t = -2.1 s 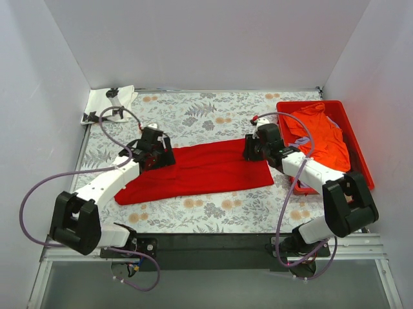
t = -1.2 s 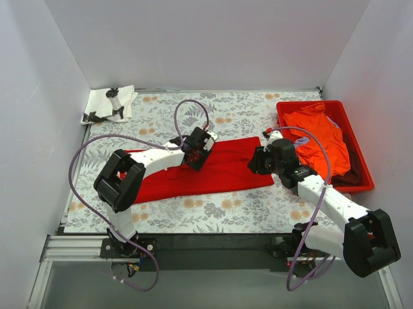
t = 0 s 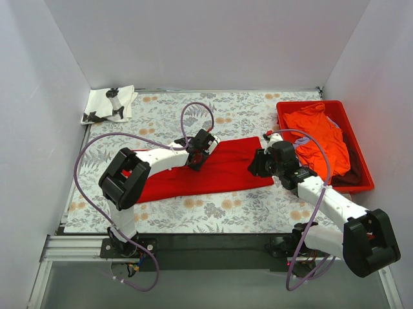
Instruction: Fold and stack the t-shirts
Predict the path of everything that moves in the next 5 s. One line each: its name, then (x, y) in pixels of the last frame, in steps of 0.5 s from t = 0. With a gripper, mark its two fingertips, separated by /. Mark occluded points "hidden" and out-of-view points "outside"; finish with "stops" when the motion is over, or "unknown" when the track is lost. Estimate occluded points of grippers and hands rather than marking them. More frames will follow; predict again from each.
robot's left gripper: (193, 166)/(194, 166) (194, 167)/(195, 168) (194, 167)/(195, 168) (194, 167)/(195, 168) (193, 168)/(194, 168) (193, 167)/(194, 168) (193, 167)/(194, 168) (192, 166)/(193, 167) (188, 163)/(197, 169) (165, 148)/(182, 148) (135, 181)/(150, 174)
robot's right gripper: (248, 168)/(254, 167) (247, 166)/(252, 166) (241, 159)/(246, 161) (238, 157)/(243, 160) (237, 154)/(241, 157) (237, 155)/(239, 158) (237, 156)/(238, 156) (239, 156)/(239, 156) (239, 160)/(241, 161) (243, 145)/(246, 146) (254, 157)/(257, 158)

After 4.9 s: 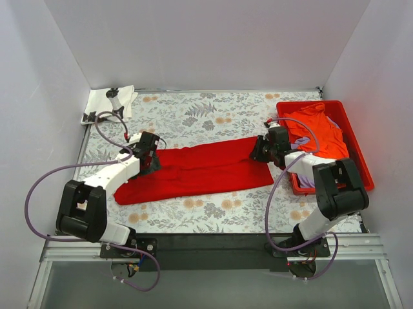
red t-shirt: (196, 171) (196, 170) (197, 170) (197, 169) (198, 165) (201, 165) (204, 165) (204, 165) (206, 164) (223, 160) (231, 159)
robot's left gripper: (137, 175)/(153, 169) (135, 178)/(150, 169) (136, 169)/(150, 159) (138, 180)/(153, 170) (148, 140)/(163, 133) (151, 126)/(169, 119) (144, 162)/(163, 153) (145, 172)/(163, 163) (145, 175)/(163, 166) (146, 175)/(164, 166) (155, 181)/(172, 172)
robot's right gripper: (250, 155)/(254, 156) (259, 158)/(263, 159) (253, 153)/(258, 153) (248, 175)/(253, 174) (235, 211)/(239, 209) (224, 185)/(229, 182) (198, 156)/(201, 154) (181, 138)/(185, 136) (189, 138)/(193, 137) (219, 129)/(224, 129) (227, 174)/(230, 173)

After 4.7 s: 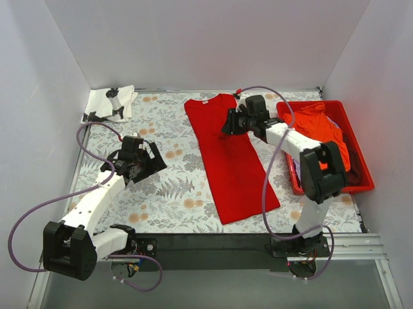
red t-shirt: (231, 159) (231, 159) (223, 160) (219, 161) (219, 161) (219, 161) (219, 161) (219, 163) (219, 171) (218, 159) (218, 151)
robot's left gripper: (148, 175)/(166, 166) (162, 187)/(180, 179) (161, 193)/(179, 184) (164, 199)/(181, 189) (180, 218)/(197, 214) (186, 219)/(199, 216) (188, 221)/(198, 218) (190, 221)/(194, 220) (192, 240)/(193, 240) (189, 185)/(190, 184) (188, 153)/(189, 153)
robot's right gripper: (222, 131)/(227, 130) (229, 201)/(232, 199) (209, 214)/(212, 212) (206, 204)/(214, 200) (247, 216)/(256, 214) (245, 216)/(250, 216) (247, 217)/(248, 217) (248, 218)/(248, 218) (251, 233)/(251, 233) (250, 181)/(250, 181) (247, 154)/(247, 154)

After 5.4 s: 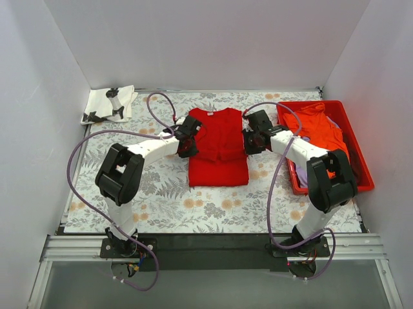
red t-shirt: (217, 148) (217, 148) (217, 148) (215, 151) (210, 158) stops
robot's left gripper: (189, 155)/(191, 155) (182, 151)/(193, 148) (197, 178)/(201, 178) (195, 182)/(199, 182) (188, 194)/(193, 193) (183, 195)/(187, 193) (178, 197)/(182, 195) (187, 160)/(191, 157) (178, 158)/(186, 153) (167, 193)/(184, 188) (167, 200)/(183, 196)
robot's right gripper: (246, 153)/(246, 153) (243, 147)/(247, 146) (227, 165)/(227, 165) (224, 150)/(225, 150) (216, 162)/(217, 161) (234, 185)/(235, 185) (237, 186)/(239, 187) (227, 152)/(229, 153) (231, 155)/(235, 155) (238, 191)/(246, 189) (239, 197)/(247, 195)

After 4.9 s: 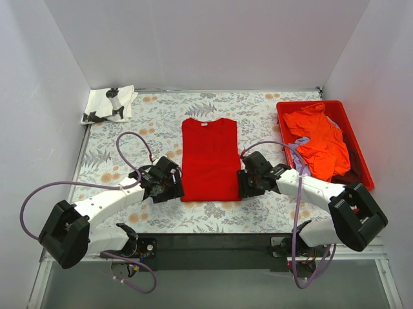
red t-shirt: (211, 160) (211, 160) (211, 160) (211, 160) (213, 186) (214, 184) (213, 176) (214, 173) (214, 172) (214, 171) (214, 167)
robot's left gripper: (167, 199)/(183, 195) (168, 201)/(183, 197) (173, 200)/(185, 197) (181, 199)/(186, 197) (181, 223)/(183, 223) (181, 205)/(183, 205) (180, 172)/(182, 171) (183, 162)/(185, 161) (180, 158)/(186, 156) (183, 157)/(194, 154) (194, 153)/(199, 151)
robot's right gripper: (239, 196)/(248, 195) (240, 196)/(244, 195) (241, 197)/(241, 197) (240, 197)/(240, 197) (242, 224)/(242, 224) (247, 203)/(247, 203) (245, 170)/(245, 170) (244, 160)/(244, 160) (244, 158)/(246, 157) (238, 156)/(242, 155) (231, 153)/(234, 153)

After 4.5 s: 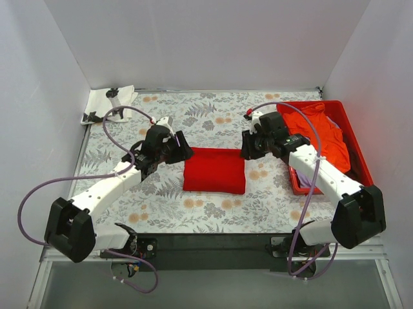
robot's left gripper: (182, 155)/(193, 152) (194, 154)/(199, 152) (194, 146)/(203, 142) (194, 166)/(198, 164) (185, 178)/(191, 174) (174, 178)/(181, 173) (170, 183)/(178, 178) (176, 175)/(184, 170) (155, 166)/(174, 158) (129, 174)/(145, 158) (126, 175)/(142, 158)
robot's right gripper: (240, 155)/(244, 154) (230, 154)/(233, 153) (236, 142)/(239, 143) (226, 170)/(228, 171) (231, 174)/(233, 175) (195, 173)/(197, 174) (200, 172)/(203, 173) (224, 155)/(227, 157) (226, 150)/(231, 150) (188, 181)/(197, 173) (178, 193)/(186, 183)

